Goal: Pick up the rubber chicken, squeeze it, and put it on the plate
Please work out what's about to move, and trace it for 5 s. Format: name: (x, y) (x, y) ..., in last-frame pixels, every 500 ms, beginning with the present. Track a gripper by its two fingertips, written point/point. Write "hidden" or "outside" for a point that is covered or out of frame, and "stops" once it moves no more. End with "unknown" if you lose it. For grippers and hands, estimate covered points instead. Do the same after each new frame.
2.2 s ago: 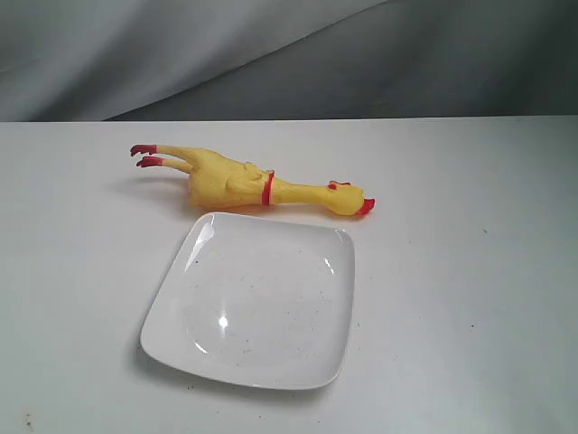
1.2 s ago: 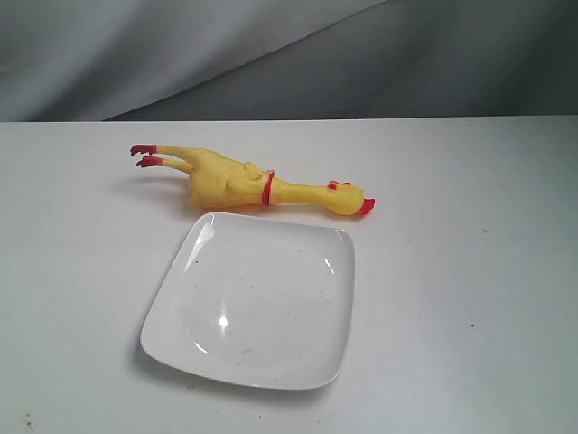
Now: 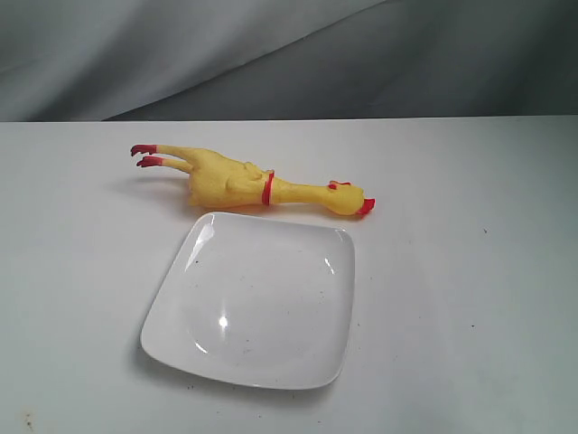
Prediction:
yellow rubber chicken: (250, 183) (250, 183) (250, 183) (250, 183) (257, 148) (277, 131) (290, 165) (284, 191) (275, 208) (279, 228) (282, 248)
robot's left gripper: outside outside outside outside outside outside outside outside outside outside/(12, 154) (152, 54)/(172, 130)
robot's right gripper: outside (373, 134)/(374, 132) (280, 147)/(306, 117) (288, 211)/(306, 183) (296, 199)/(300, 192) (328, 119)/(333, 110) (331, 213)/(336, 200) (344, 250)/(350, 236) (333, 258)/(339, 245) (334, 263)/(340, 250) (344, 306)/(348, 293)

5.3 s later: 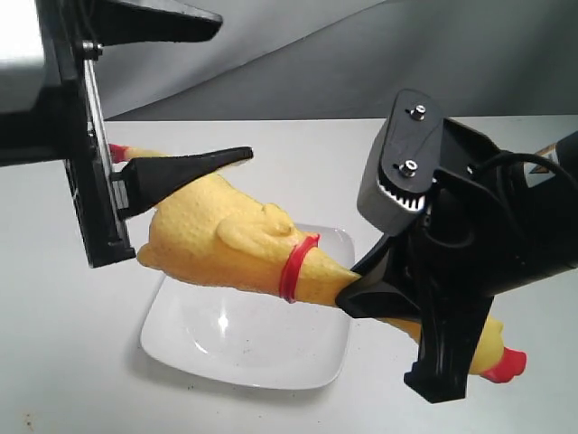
yellow rubber chicken: (284, 259) (284, 259) (284, 258) (280, 262) (274, 288) (269, 295) (251, 289) (253, 293) (269, 282) (271, 285) (273, 299)
robot's left gripper: (164, 1)/(206, 114) (78, 32)/(125, 125) (127, 178)/(132, 267) (201, 140)/(197, 253) (216, 201)/(203, 295) (193, 232)/(185, 293) (163, 225)/(169, 283) (163, 236)/(167, 293) (144, 201)/(151, 340) (177, 198)/(184, 330) (182, 239)/(183, 295)
robot's right gripper: (344, 305)/(348, 292) (344, 305)/(348, 291) (340, 304)/(344, 291) (338, 305)/(342, 292) (334, 313)/(337, 300) (327, 318)/(330, 305) (315, 309)/(319, 297) (314, 317)/(318, 304) (333, 323)/(336, 310) (335, 325)/(337, 313) (337, 333)/(339, 320)

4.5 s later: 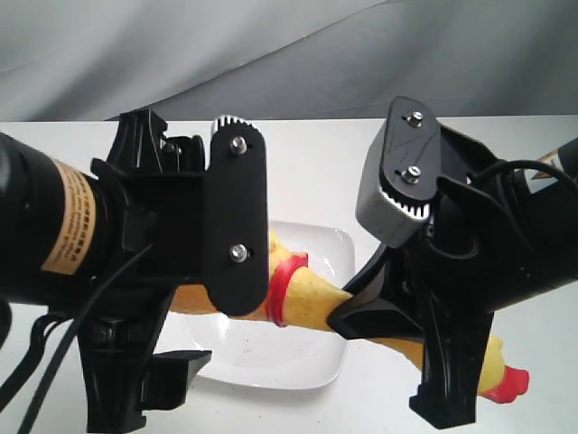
yellow rubber chicken: (271, 285) (273, 299) (273, 292) (273, 292) (273, 289) (270, 291) (271, 284) (268, 264) (265, 244) (262, 240) (260, 252)
robot's left gripper: (177, 198)/(184, 330) (182, 239)/(183, 295) (181, 227)/(182, 290) (178, 201)/(183, 313) (175, 196)/(181, 321) (177, 228)/(182, 278) (153, 204)/(157, 318) (18, 93)/(76, 226) outside/(19, 179) outside outside
robot's right gripper: (335, 325)/(337, 313) (337, 333)/(339, 320) (335, 330)/(337, 317) (335, 327)/(338, 315) (335, 327)/(337, 315) (333, 325)/(336, 314) (334, 324)/(336, 313) (313, 249)/(317, 240) (294, 254)/(299, 249) (280, 284)/(300, 263) (288, 170)/(290, 167)

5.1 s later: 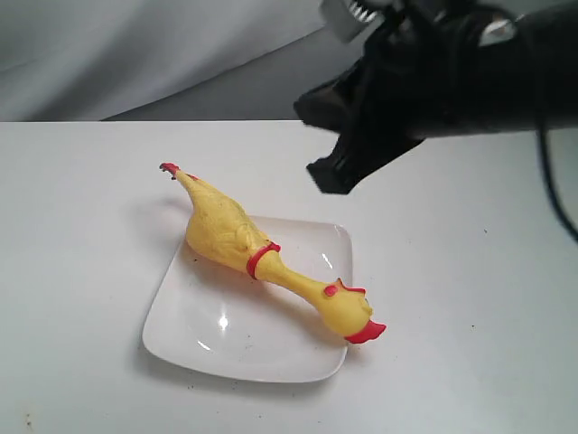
robot's right gripper: (297, 129)/(297, 128) outside outside stops

